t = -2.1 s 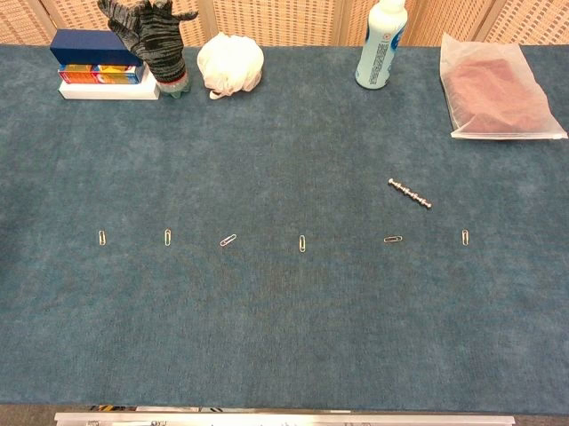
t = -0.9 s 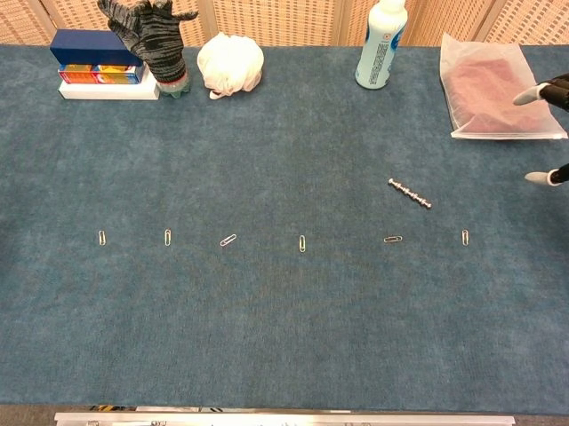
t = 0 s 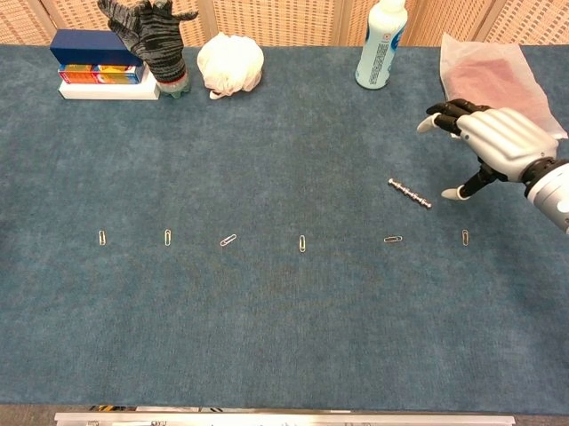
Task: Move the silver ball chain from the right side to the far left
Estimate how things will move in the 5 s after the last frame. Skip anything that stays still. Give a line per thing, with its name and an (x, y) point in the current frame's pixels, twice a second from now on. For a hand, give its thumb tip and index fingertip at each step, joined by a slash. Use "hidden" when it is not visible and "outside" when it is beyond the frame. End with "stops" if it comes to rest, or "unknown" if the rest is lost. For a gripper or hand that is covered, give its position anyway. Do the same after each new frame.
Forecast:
silver ball chain: (410, 193) (410, 193) (410, 193) (410, 193) (411, 187) (412, 183) stops
right robot hand: (443, 193)/(419, 130) (422, 204)/(395, 141) (412, 208)/(380, 138) (415, 212)/(384, 143) (426, 197)/(398, 127) (430, 190)/(403, 120) (435, 181)/(412, 112) (431, 175)/(413, 118) (429, 176)/(415, 150) (431, 179)/(419, 161) (435, 179)/(425, 166)

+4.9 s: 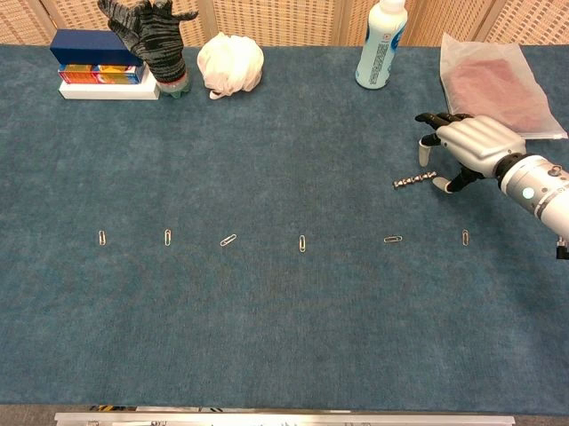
silver ball chain: (415, 179) (415, 179) (415, 179) (415, 179) (416, 181) (415, 177) (433, 174) (477, 201) (496, 225) (474, 197) (417, 155)
metal paper clip: (465, 238) (465, 238) (465, 238) (465, 238) (465, 238) (465, 238) (465, 238) (465, 238) (469, 236) (448, 209) (393, 170)
right robot hand: (434, 179)/(423, 165) (437, 180)/(430, 170) (433, 179)/(426, 170) (429, 181)/(424, 170) (428, 182)/(425, 173) (428, 178)/(425, 170) (448, 174)/(446, 165) (493, 200)/(489, 190) (513, 225)/(509, 215) (491, 196)/(487, 186) (433, 154)/(429, 145)

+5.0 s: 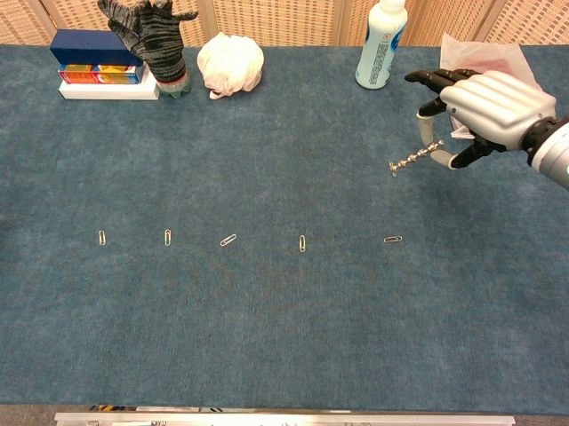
silver ball chain: (417, 155) (348, 137) (283, 123) (230, 123) (190, 130) (167, 143) (175, 174) stops
metal paper clip: (393, 170) (328, 153) (266, 139) (216, 141) (180, 147) (162, 158) (186, 186) stops
left robot hand: outside outside outside outside outside outside outside outside (37, 162)/(60, 141) (90, 159)/(117, 143) (114, 168)/(142, 143)
right robot hand: (433, 154)/(429, 145) (362, 133)/(357, 124) (296, 119)/(291, 111) (241, 118)/(236, 111) (197, 126)/(192, 118) (176, 135)/(161, 115) (208, 149)/(157, 76) (317, 126)/(275, 41) (464, 109)/(443, 13) (535, 100)/(522, 0) (559, 99)/(552, 1)

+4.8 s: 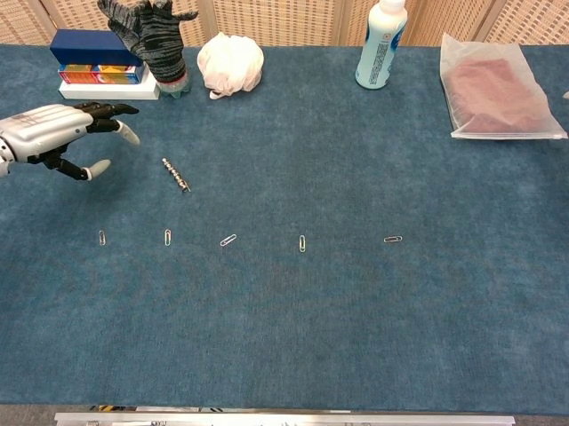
left robot hand: (108, 162)/(138, 143) (122, 177)/(149, 143) (136, 176)/(155, 150) (152, 171)/(167, 152) (156, 171)/(171, 155) (160, 168)/(173, 156) (161, 167)/(173, 157) (160, 167)/(170, 158) (162, 168)/(172, 159) (161, 171)/(171, 161) (157, 171)/(167, 162)
right robot hand: (564, 96)/(556, 0) (553, 103)/(548, 3) (545, 110)/(539, 12) (544, 116)/(538, 20) (548, 116)/(542, 20) (549, 117)/(543, 20) (549, 118)/(545, 22) (547, 120)/(542, 25) (545, 122)/(539, 27) (543, 124)/(536, 29) (541, 124)/(533, 31)

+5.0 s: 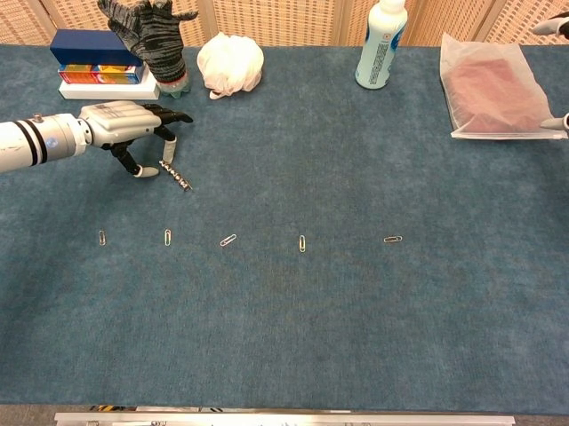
left robot hand: (157, 171)/(167, 162) (158, 165)/(165, 162) (147, 169)/(155, 166) (139, 170)/(149, 168) (143, 167)/(156, 163) (141, 168)/(158, 165) (136, 172)/(152, 170) (133, 178)/(146, 171) (139, 182)/(145, 171) (146, 182)/(150, 172) (151, 185)/(156, 175)

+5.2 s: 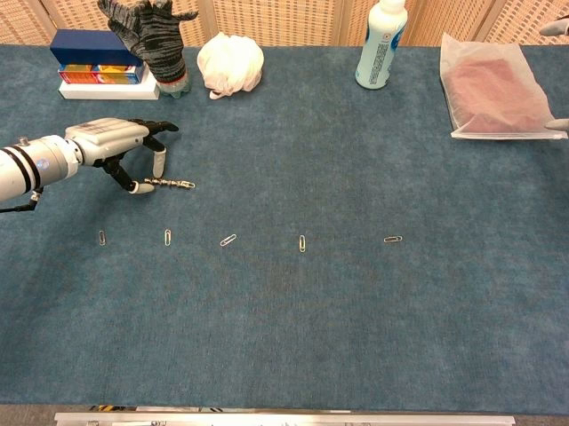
silver ball chain: (166, 183) (166, 183) (166, 183) (166, 183) (166, 181) (164, 180) (157, 178) (145, 182) (115, 199) (96, 221) (86, 234)
metal paper clip: (187, 185) (187, 185) (187, 185) (187, 185) (187, 181) (186, 179) (180, 178) (169, 181) (142, 197) (124, 217) (115, 231)
left robot hand: (153, 187)/(157, 177) (154, 187)/(157, 178) (156, 188)/(159, 178) (158, 188)/(159, 178) (160, 186)/(159, 178) (158, 184)/(156, 178) (150, 182)/(148, 176) (137, 186)/(135, 180) (107, 205)/(104, 197) (88, 226)/(84, 219) (78, 240)/(75, 233)

